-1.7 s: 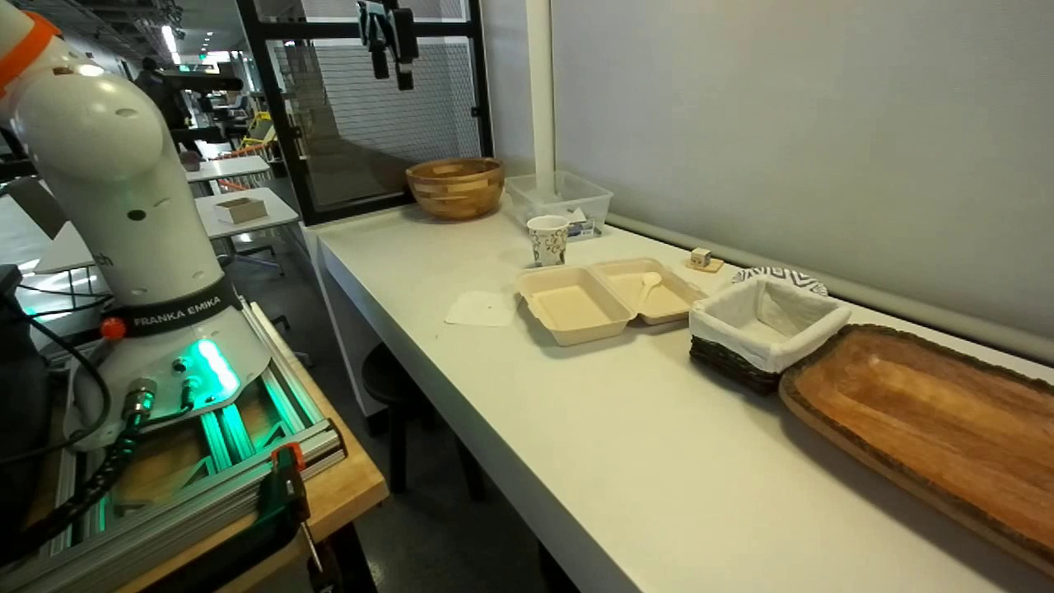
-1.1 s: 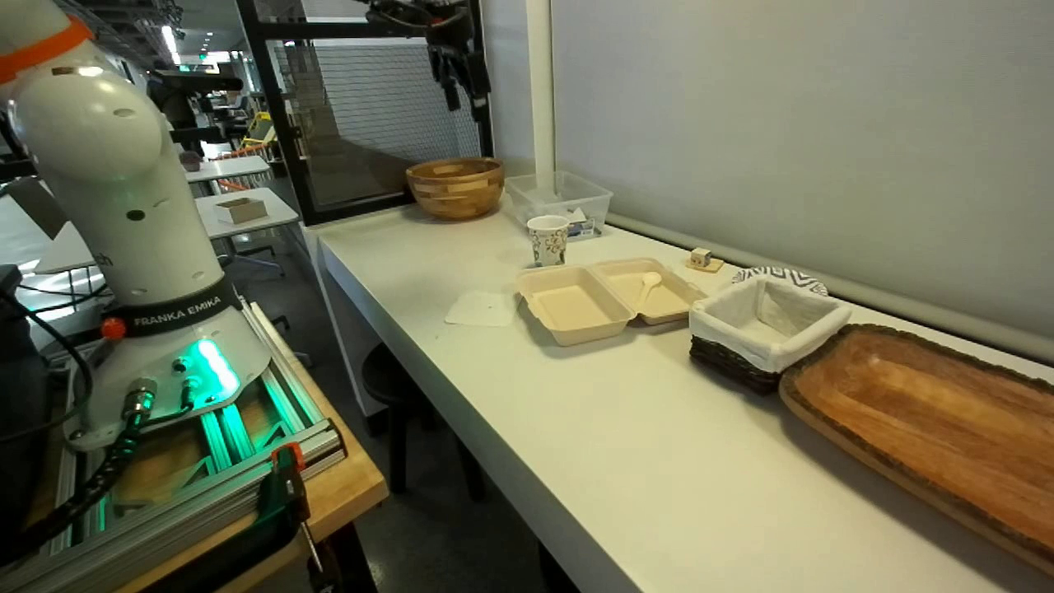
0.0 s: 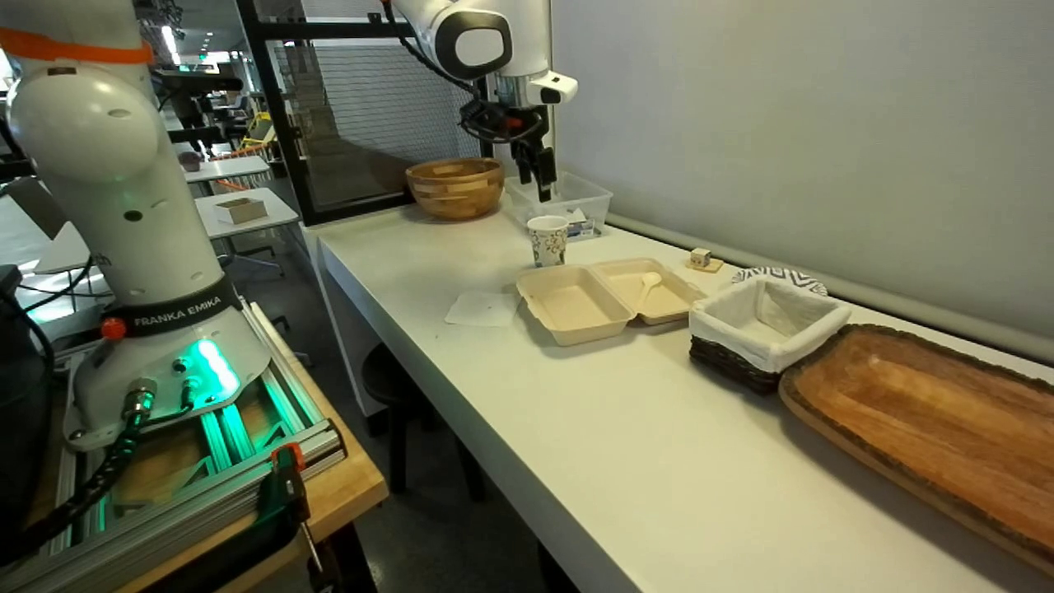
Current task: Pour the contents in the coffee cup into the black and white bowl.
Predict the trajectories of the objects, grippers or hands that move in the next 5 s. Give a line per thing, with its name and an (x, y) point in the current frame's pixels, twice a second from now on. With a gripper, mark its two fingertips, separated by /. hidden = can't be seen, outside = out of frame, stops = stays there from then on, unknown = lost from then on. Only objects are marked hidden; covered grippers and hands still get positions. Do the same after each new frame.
patterned paper coffee cup: (548, 241) (548, 241) (548, 241) (549, 239) (551, 238) (589, 190) (681, 155) (749, 153) (787, 165) (800, 183) (813, 201)
gripper: (545, 199)/(526, 183) (548, 201)/(529, 185) (563, 226)/(544, 210) (561, 235)/(551, 226) (560, 229)/(559, 229) (589, 174)/(588, 173) (685, 116)/(684, 116) (770, 134)/(769, 134) (786, 135)/(785, 136) (793, 150)/(792, 151) (803, 176)/(801, 177)

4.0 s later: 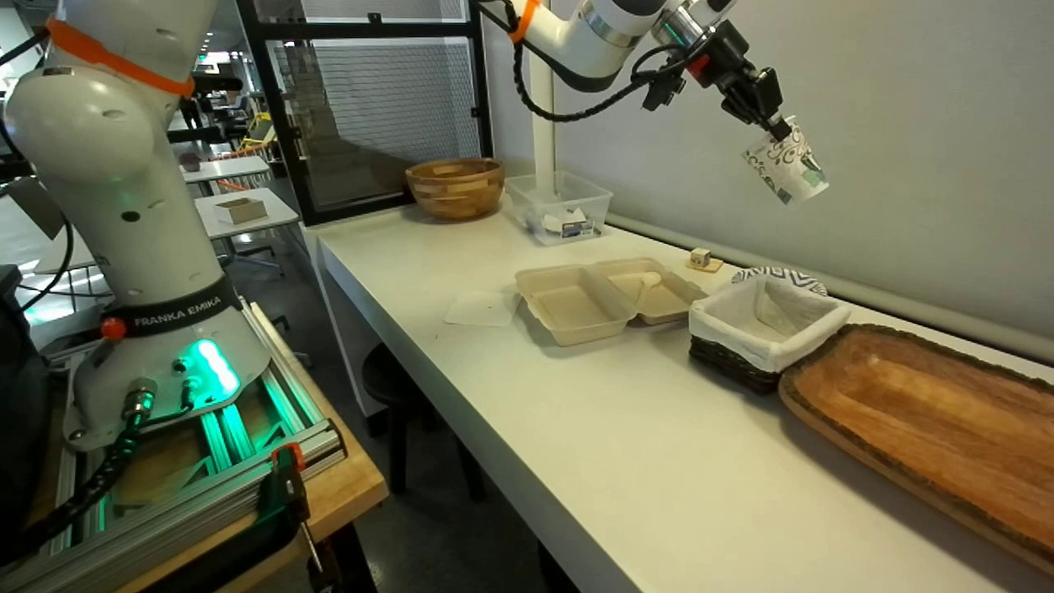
patterned paper coffee cup: (787, 165) (800, 183) (813, 201) (825, 210) (834, 202) (843, 194) (849, 189) (851, 188) (853, 185) (856, 178) (858, 173)
gripper: (786, 135)/(785, 136) (793, 150)/(792, 151) (803, 176)/(801, 177) (814, 180)/(813, 181) (822, 171)/(821, 172) (826, 164)/(825, 166) (826, 158)/(825, 160) (827, 156)/(826, 159) (829, 161)/(828, 163) (830, 151)/(829, 153) (827, 147)/(827, 150)

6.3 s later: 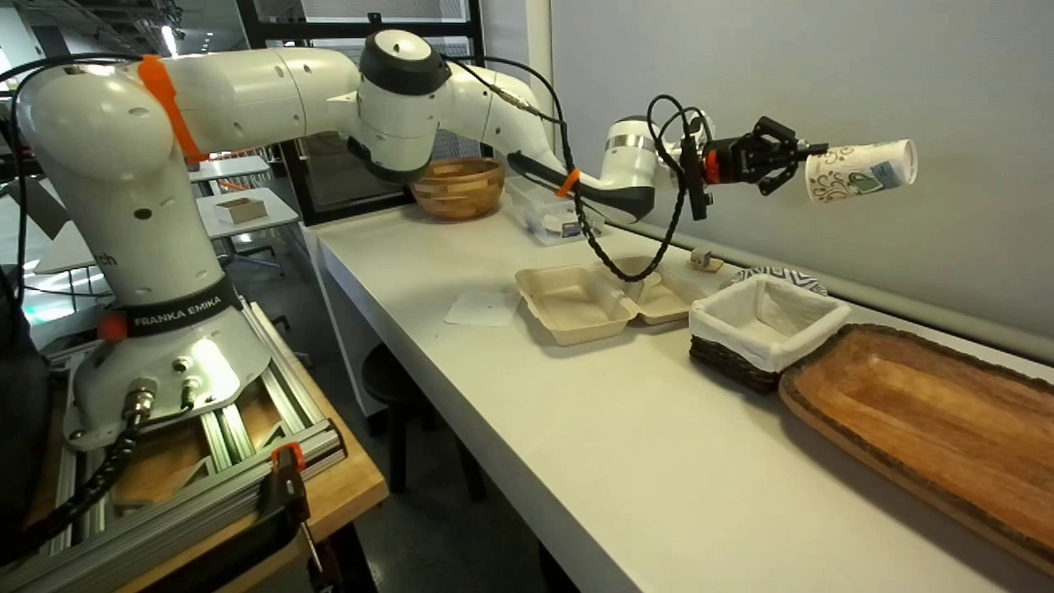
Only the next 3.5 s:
patterned paper coffee cup: (860, 171) (799, 161) (738, 151) (680, 143) (653, 166) (627, 189) (606, 211) (590, 229)
gripper: (826, 146)/(826, 148) (797, 99)/(797, 101) (734, 97)/(733, 98) (674, 114)/(673, 116) (657, 124)/(656, 125) (631, 167)/(630, 167) (605, 194)/(603, 194) (610, 218)/(605, 217)

